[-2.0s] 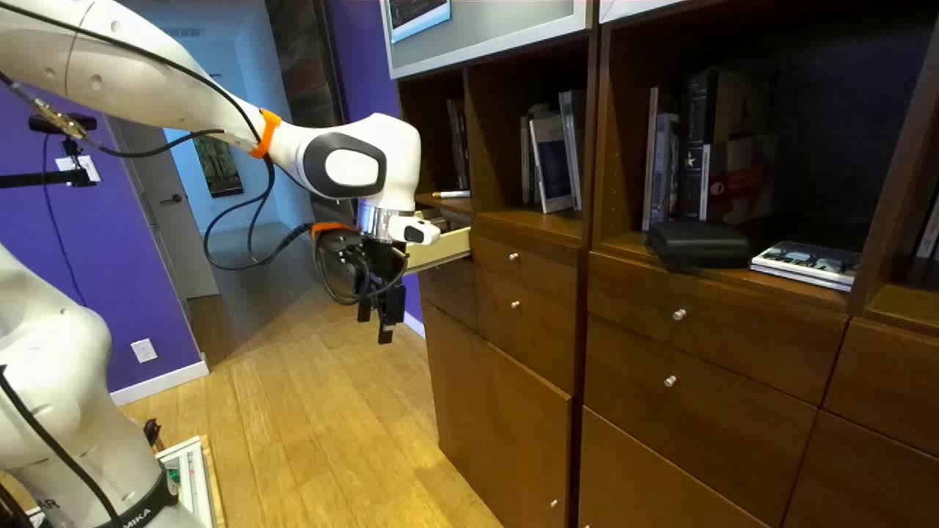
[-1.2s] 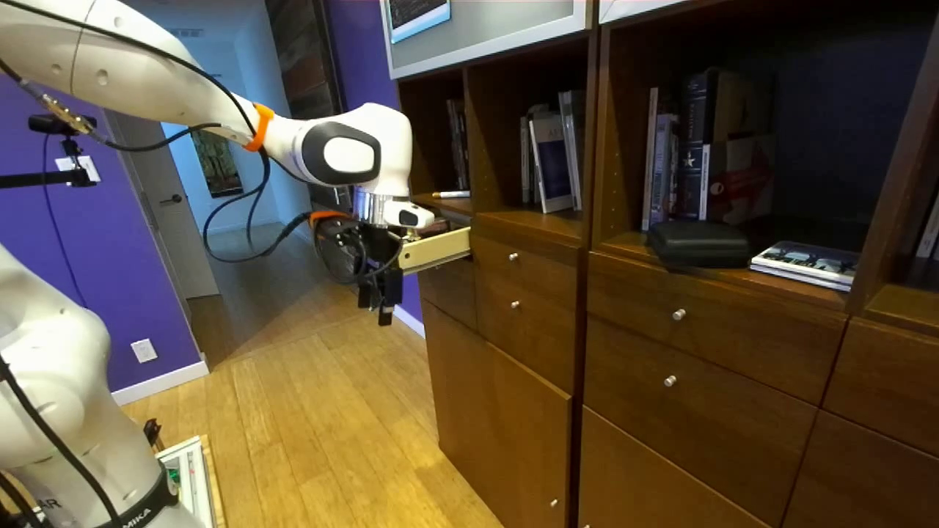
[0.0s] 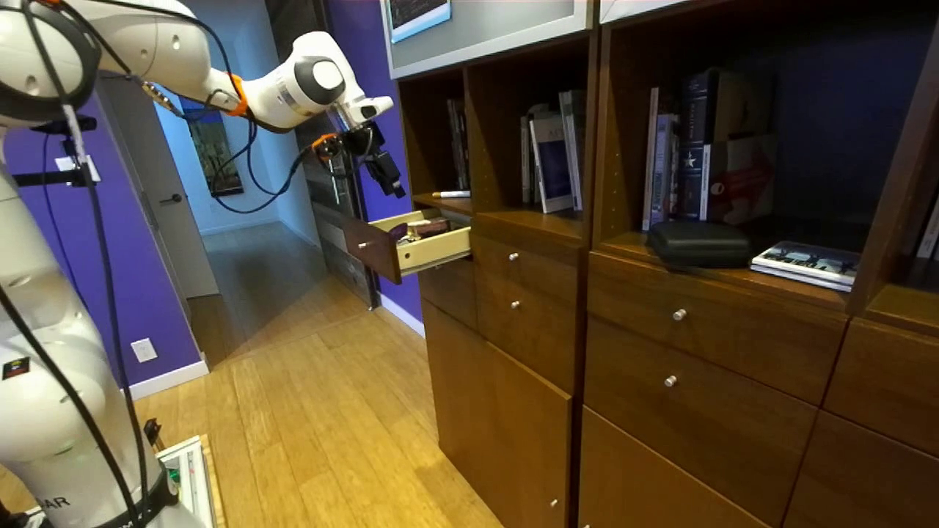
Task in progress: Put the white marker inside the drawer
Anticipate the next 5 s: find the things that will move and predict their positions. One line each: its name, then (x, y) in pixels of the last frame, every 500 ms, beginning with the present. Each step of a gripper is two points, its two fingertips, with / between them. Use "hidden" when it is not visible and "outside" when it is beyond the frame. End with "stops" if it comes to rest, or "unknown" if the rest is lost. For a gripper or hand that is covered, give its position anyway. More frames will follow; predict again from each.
gripper: (403, 196)/(392, 193) (409, 199)/(400, 196) (411, 197)/(402, 193) (427, 184)/(417, 181) (437, 186)/(427, 183) (444, 186)/(436, 183) (444, 190)/(438, 189) (447, 190)/(442, 189) (449, 197)/(447, 195) (444, 196)/(444, 196) (445, 187)/(443, 185)

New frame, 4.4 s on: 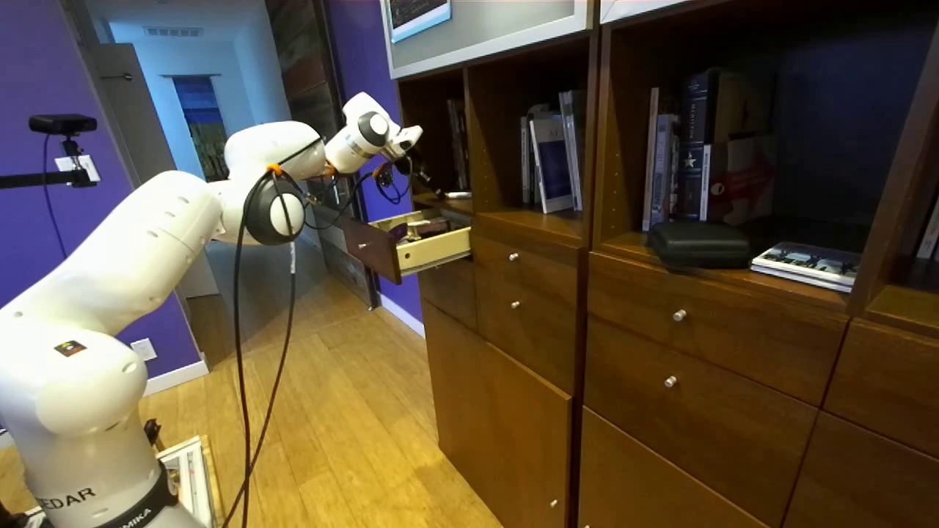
white marker: (452, 194) (452, 194) (452, 194) (452, 194) (452, 194) (449, 192) (436, 185) (422, 179) (417, 181) (430, 201) (437, 221)
gripper: (444, 197)/(444, 196) (444, 189)/(443, 188) (450, 188)/(445, 184) (455, 195)/(448, 190) (456, 196)/(453, 194) (447, 195)/(446, 193) (431, 182)/(430, 180) (415, 171)/(415, 170) (405, 177)/(407, 175) (421, 197)/(423, 196) (435, 212)/(437, 210)

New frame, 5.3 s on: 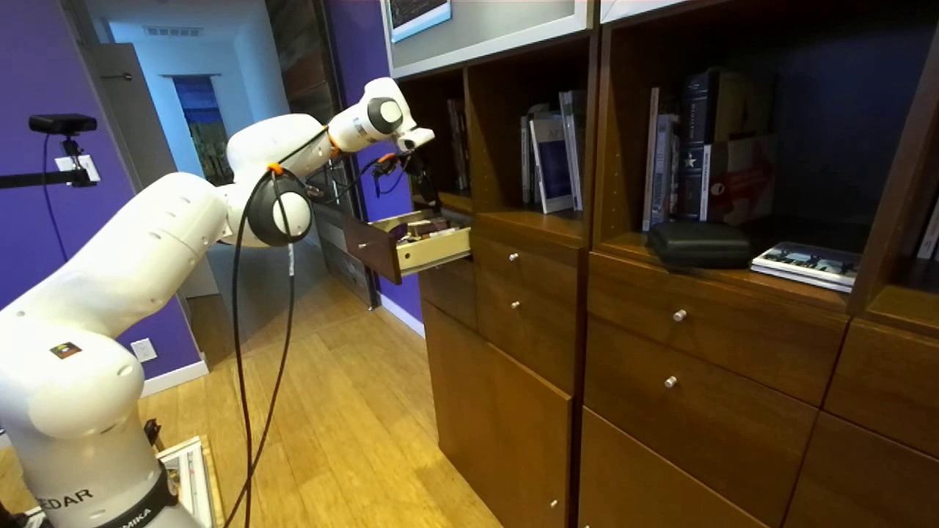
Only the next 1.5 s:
gripper: (439, 211)/(441, 206) (433, 194)/(427, 186) (403, 175)/(391, 173) (375, 140)/(355, 143)

